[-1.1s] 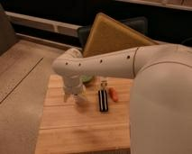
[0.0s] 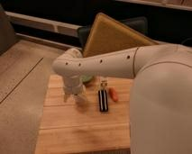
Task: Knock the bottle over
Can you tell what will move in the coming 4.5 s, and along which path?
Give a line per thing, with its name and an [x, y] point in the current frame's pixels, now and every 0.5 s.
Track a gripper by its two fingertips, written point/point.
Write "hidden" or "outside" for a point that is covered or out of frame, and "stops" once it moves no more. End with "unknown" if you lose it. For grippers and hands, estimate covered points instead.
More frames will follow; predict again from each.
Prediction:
small clear bottle: [104, 79] [104, 79] [104, 79] hidden hidden hidden [104, 79] [104, 79] [101, 76] [95, 72]
robot's right gripper: [67, 102]/[86, 100] [67, 102]/[86, 100] [68, 101]/[87, 99] [80, 93]/[98, 90] [84, 91]/[101, 88] [90, 93]/[107, 91] [99, 91]/[114, 90] [106, 88]/[121, 87] [105, 81]/[119, 79] [102, 79]/[115, 75]

